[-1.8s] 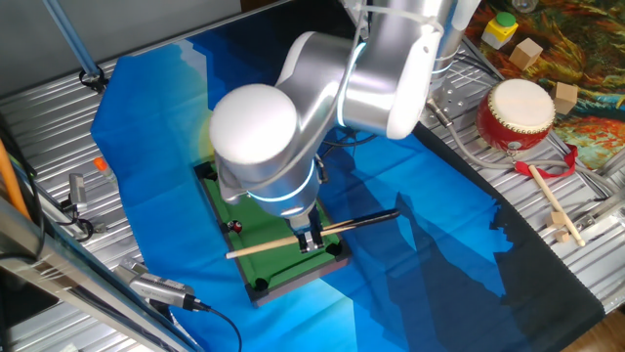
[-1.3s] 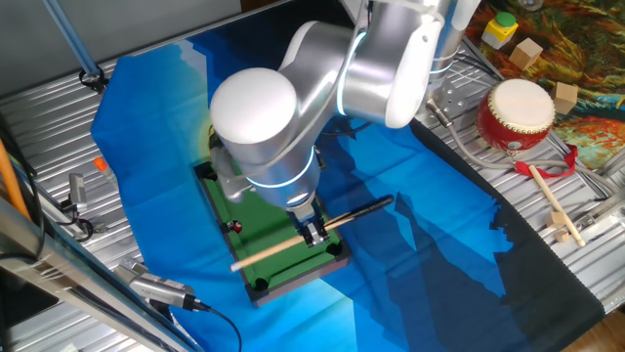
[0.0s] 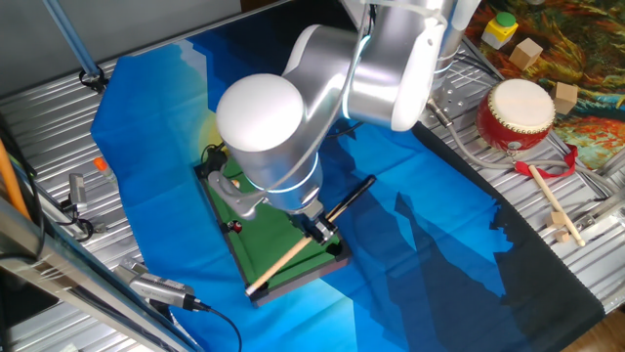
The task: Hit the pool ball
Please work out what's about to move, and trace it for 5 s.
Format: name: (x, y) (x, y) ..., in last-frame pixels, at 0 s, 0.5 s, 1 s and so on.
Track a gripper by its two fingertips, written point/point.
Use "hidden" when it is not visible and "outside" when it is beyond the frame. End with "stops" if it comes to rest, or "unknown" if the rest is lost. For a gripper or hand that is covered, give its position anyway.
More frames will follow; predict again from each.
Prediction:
wooden pool cue with black handle: (311, 235) (314, 233) (317, 233) (318, 232) (318, 232) (319, 232) (318, 234) (316, 237) (313, 240) (301, 240) (284, 226)
gripper: (316, 234)/(311, 230) (316, 235)/(312, 230) (316, 235)/(314, 230) (317, 235)/(316, 229) (318, 235)/(317, 229) (318, 235)/(317, 230) (317, 236)/(316, 231) (318, 235)/(316, 229) (317, 237)/(315, 231) (301, 252)/(299, 246) (281, 228)/(280, 222)

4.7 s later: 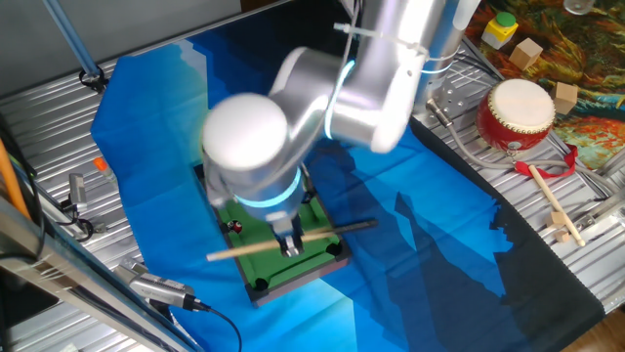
wooden pool cue with black handle: (293, 240) (277, 217) (276, 219) (278, 219) (275, 220) (274, 226) stops
gripper: (294, 243)/(292, 237) (278, 221)/(277, 216) (277, 223)/(276, 217) (279, 223)/(278, 217) (276, 223)/(275, 218) (276, 226)/(274, 217) (280, 231)/(273, 210) (287, 227)/(278, 213) (288, 220)/(288, 220) (294, 220)/(294, 220) (298, 222)/(292, 218)

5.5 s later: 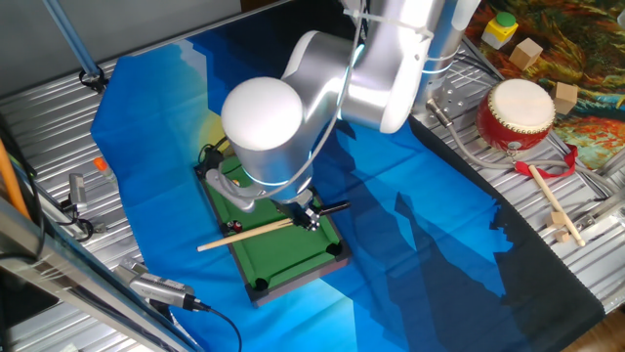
wooden pool cue with black handle: (274, 226) (274, 226) (274, 226) (276, 229) (278, 234) (279, 238) (276, 236) (276, 235) (275, 230) stops

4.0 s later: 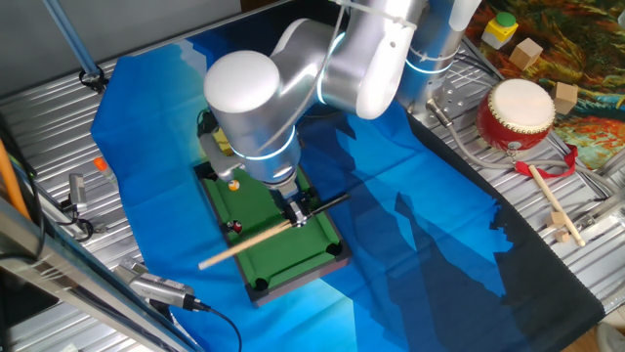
gripper: (298, 222)/(295, 217) (297, 222)/(295, 217) (297, 223)/(295, 217) (297, 222)/(295, 217) (298, 225)/(294, 214) (297, 228)/(293, 211) (291, 224)/(290, 223) (294, 220)/(294, 220) (281, 221)/(281, 221) (253, 234)/(253, 234) (232, 247)/(232, 247)

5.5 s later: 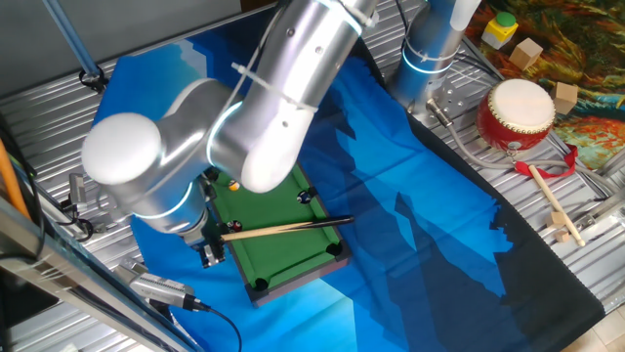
gripper: (221, 252)/(221, 252) (212, 249)/(212, 249) (217, 246)/(217, 246) (233, 231)/(233, 231) (225, 238)/(225, 238) (226, 238)/(226, 238) (236, 232)/(236, 232) stops

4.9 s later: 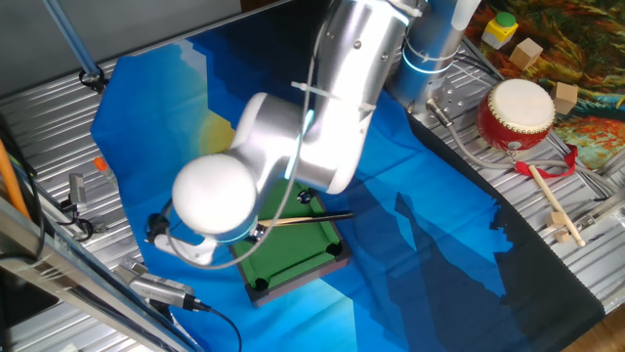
gripper: (237, 232)/(237, 232) (243, 229)/(243, 229) (263, 221)/(263, 221) (285, 218)/(285, 218) (287, 219)/(287, 219) (288, 219)/(288, 219) (297, 219)/(297, 219) (310, 221)/(310, 221) (303, 222)/(303, 222) (300, 220)/(300, 220) (307, 220)/(307, 220)

